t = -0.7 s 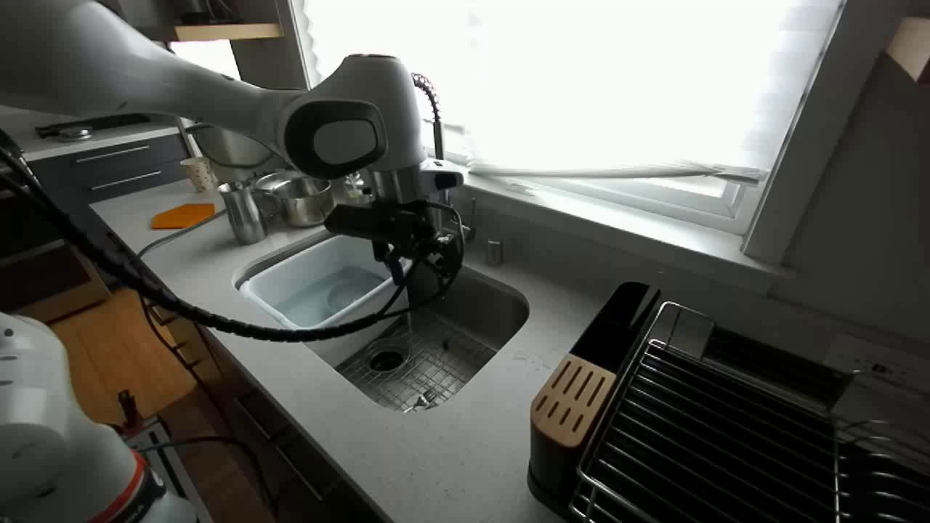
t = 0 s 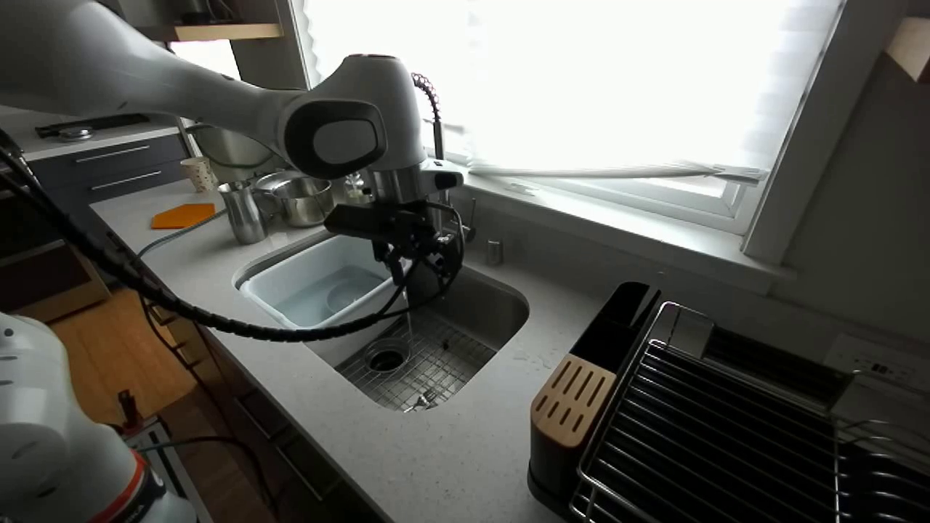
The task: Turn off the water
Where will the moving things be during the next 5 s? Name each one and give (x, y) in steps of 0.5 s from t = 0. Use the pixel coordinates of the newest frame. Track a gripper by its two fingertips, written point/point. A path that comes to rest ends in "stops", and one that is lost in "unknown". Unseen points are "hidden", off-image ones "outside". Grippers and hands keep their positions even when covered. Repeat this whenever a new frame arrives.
gripper: (444, 294)/(401, 285) (446, 289)/(404, 278) (481, 258)/(437, 248) (497, 236)/(456, 228) (500, 234)/(461, 227) (489, 223)/(452, 215) (481, 213)/(446, 203) (475, 208)/(442, 198) stops

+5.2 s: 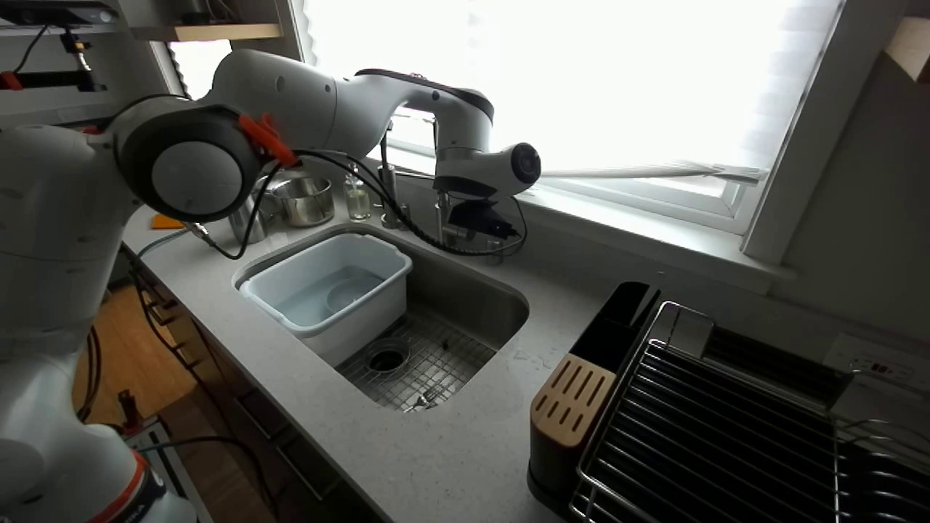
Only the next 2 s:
gripper: (470, 203)/(439, 193) (472, 210)/(441, 199) (477, 234)/(442, 224) (459, 251)/(419, 240) (434, 253)/(388, 242)

